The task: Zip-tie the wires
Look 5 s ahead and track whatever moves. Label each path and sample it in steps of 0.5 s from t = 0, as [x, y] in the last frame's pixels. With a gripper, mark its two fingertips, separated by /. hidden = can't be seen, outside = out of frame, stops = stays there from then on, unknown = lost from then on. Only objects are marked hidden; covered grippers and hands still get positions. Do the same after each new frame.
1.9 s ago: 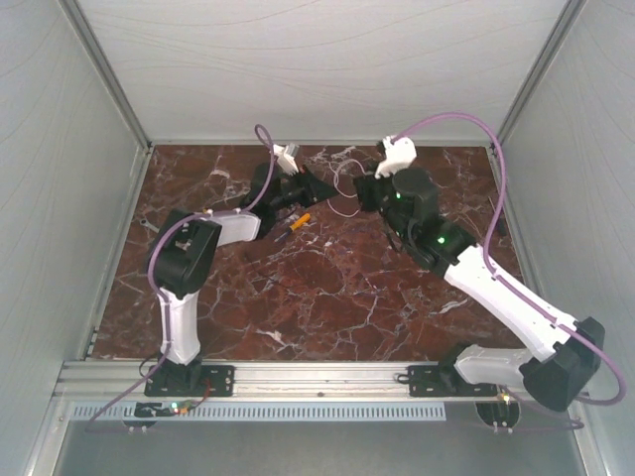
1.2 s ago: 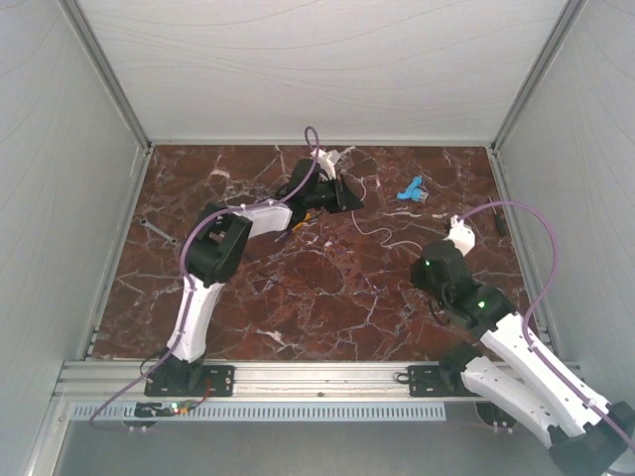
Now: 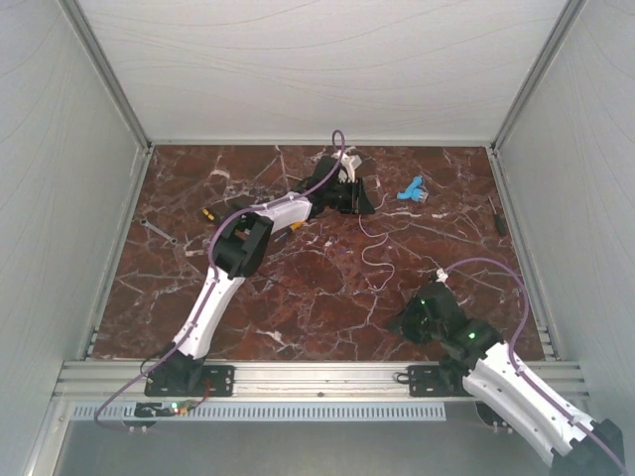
white wire: [376, 250] [393, 237] [390, 252] [389, 262] stops
purple wire: hidden hidden hidden [272, 217] [272, 217] [272, 217] [272, 217] [267, 213] [256, 202] [241, 169] [245, 151]
left gripper: [375, 210]/[373, 213] [379, 213]/[368, 216] [367, 210]/[355, 216] [347, 208]/[333, 219] [311, 214]/[303, 225] [276, 219]/[273, 232] [265, 209]/[262, 215] [259, 199]/[256, 202] [244, 180]/[243, 183] [234, 135]/[233, 138] [241, 100]/[241, 104]
right gripper: [384, 324]/[391, 329] [383, 324]/[397, 334] [379, 294]/[392, 307] [377, 268]/[389, 283] [378, 263]/[389, 279] [380, 259]/[389, 275] [382, 259]/[391, 275] [383, 260]/[392, 276] [383, 260]/[392, 276] [381, 258]/[391, 275] [367, 249]/[382, 270]

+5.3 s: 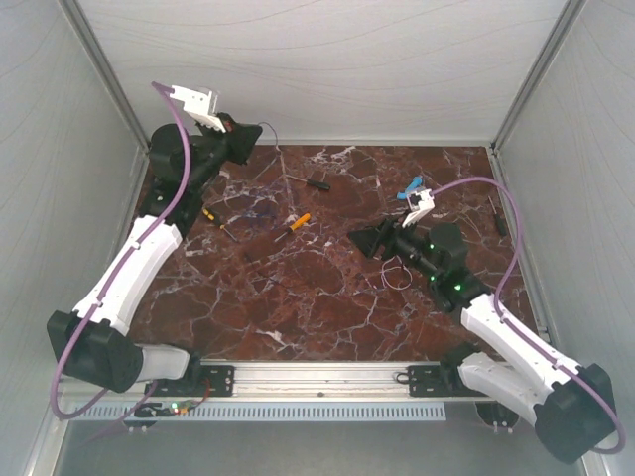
purple wire: [266, 169] [275, 171] [281, 174] [277, 169] [264, 156] [266, 173] [280, 211] [290, 214] [292, 215] [292, 215] [314, 223]
left gripper: [262, 127]/[262, 130] [270, 127]/[270, 130] [276, 127]/[276, 130] [270, 121]/[270, 124] [246, 103]/[247, 107] [256, 129]/[256, 132] [276, 170]/[276, 173] [280, 174]/[280, 177] [282, 175]/[282, 178] [283, 174]/[283, 177] [297, 196]/[296, 199]
right gripper: [347, 234]/[369, 258] [321, 212]/[338, 232] [289, 188]/[306, 206] [265, 188]/[280, 205] [266, 201]/[279, 216] [296, 202]/[308, 221] [333, 215]/[344, 236] [326, 226]/[345, 249] [309, 229]/[329, 251] [302, 235]/[309, 245] [341, 232]/[343, 236]

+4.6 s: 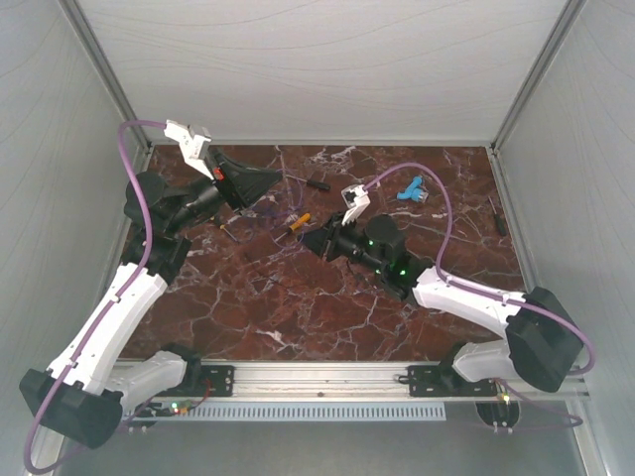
purple wire: [292, 215] [321, 226] [345, 217] [352, 211] [357, 220] [360, 228] [359, 233] [359, 236] stops
left gripper: [283, 174]/[283, 177] [302, 203]/[301, 206] [335, 190]/[335, 193] [340, 180]/[338, 183] [348, 181]/[332, 199] [345, 191]/[327, 208] [343, 198]/[325, 214] [344, 204]/[325, 220] [344, 210]/[325, 225] [336, 217]/[317, 233] [300, 219]/[286, 235]
right gripper: [301, 237]/[305, 243] [354, 230]/[355, 234] [385, 240]/[386, 244] [377, 224]/[379, 228] [385, 239]/[387, 242] [393, 248]/[395, 251] [399, 265]/[401, 268] [400, 280]/[403, 283] [397, 288]/[403, 293] [388, 277]/[405, 285] [383, 261]/[404, 270]

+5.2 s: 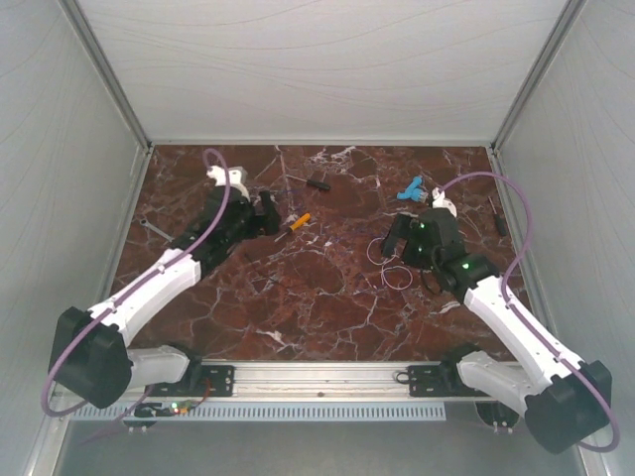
blue wire: [265, 210] [265, 210] [265, 210] [265, 210] [265, 210] [265, 210] [265, 206] [269, 202] [285, 207] [293, 219] [301, 231]
left gripper: [281, 220]/[270, 235] [259, 219]/[256, 236] [261, 210]/[256, 222] [261, 212]/[257, 219] [261, 214]/[257, 219] [260, 215]/[257, 219] [255, 190]/[253, 194] [256, 175]/[255, 179] [274, 199]/[273, 202] [279, 218]/[279, 221] [285, 237]/[285, 240]
right gripper: [382, 254]/[403, 263] [374, 258]/[396, 264] [371, 259]/[393, 265] [372, 259]/[393, 265] [372, 259]/[393, 265] [373, 260]/[394, 265] [371, 257]/[390, 267] [358, 253]/[377, 272] [329, 258]/[353, 281] [323, 240]/[338, 256] [316, 223]/[323, 231]

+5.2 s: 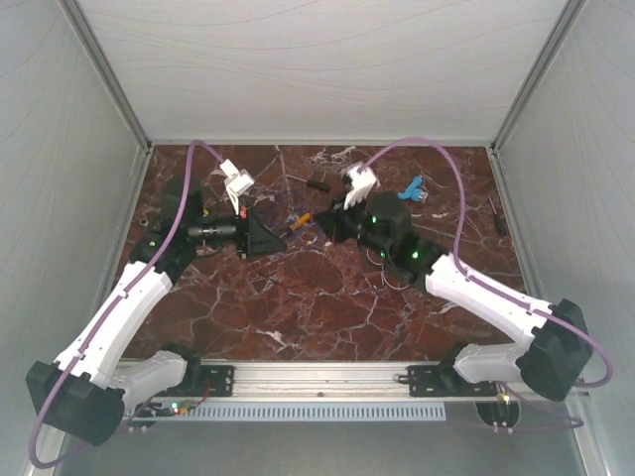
blue wire: [305, 236] [338, 229] [362, 243] [372, 264] stops
left gripper: [287, 244]/[287, 247] [298, 238]/[298, 241] [317, 223]/[316, 226] [342, 204]/[341, 207] [347, 208]/[346, 211] [345, 210]/[343, 213] [345, 212]/[342, 214] [349, 214]/[341, 215] [345, 211]/[335, 214] [334, 204]/[325, 211] [277, 206]/[268, 213]
right gripper: [314, 216]/[317, 221] [370, 214]/[372, 218] [397, 256]/[399, 260] [401, 285]/[403, 288] [398, 287]/[400, 290] [396, 287]/[399, 290] [394, 285]/[400, 289] [391, 277]/[405, 283] [388, 264]/[406, 272] [383, 250]/[403, 257] [381, 253]/[402, 260]

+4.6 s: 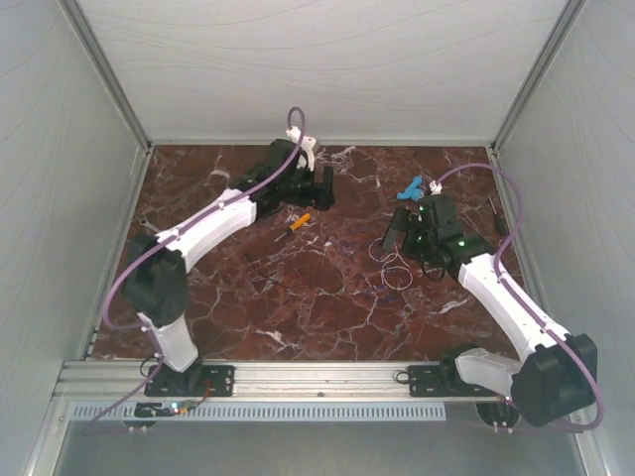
blue wire: hidden [267, 206] [267, 206] [267, 206] [267, 206] [265, 206] [260, 205] [267, 210] [290, 223] [304, 242] [313, 253]
left gripper: [333, 203]/[323, 210] [270, 206]/[261, 213] [264, 204]/[257, 210] [258, 207]/[254, 212] [256, 207]/[253, 211] [253, 199]/[251, 202] [245, 180]/[245, 183] [258, 167]/[257, 170] [286, 186]/[285, 189] [292, 205]/[291, 208] [296, 216]/[295, 219]
right gripper: [383, 248]/[403, 256] [381, 254]/[402, 261] [378, 256]/[399, 262] [375, 257]/[396, 262] [375, 257]/[396, 262] [375, 257]/[396, 262] [376, 257]/[396, 263] [369, 244]/[386, 258] [365, 230]/[383, 250] [344, 234]/[362, 247] [330, 238]/[348, 247]

